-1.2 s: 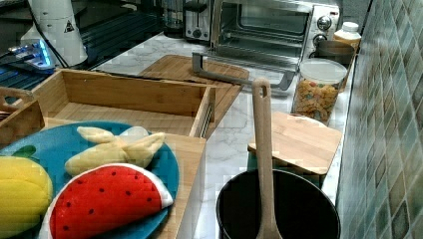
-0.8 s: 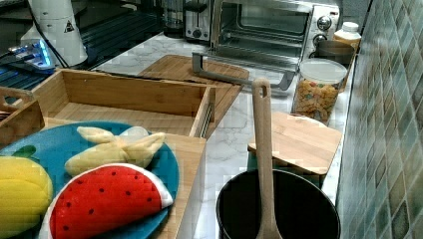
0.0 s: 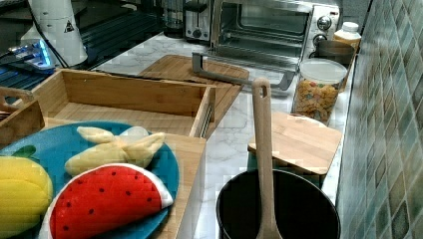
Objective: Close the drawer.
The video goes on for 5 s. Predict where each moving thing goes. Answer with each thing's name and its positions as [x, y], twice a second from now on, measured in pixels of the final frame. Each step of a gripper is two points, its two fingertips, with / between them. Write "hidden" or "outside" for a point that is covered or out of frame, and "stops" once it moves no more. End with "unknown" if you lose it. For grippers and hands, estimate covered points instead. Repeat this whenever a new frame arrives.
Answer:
black robot gripper: outside outside [199, 44]/[203, 44] [189, 54]/[193, 55] [178, 64]/[182, 65] [169, 73]/[174, 73] [160, 81]/[165, 82] [159, 86]/[163, 86] [151, 98]/[156, 99] [142, 112]/[147, 113] [133, 127]/[138, 128]

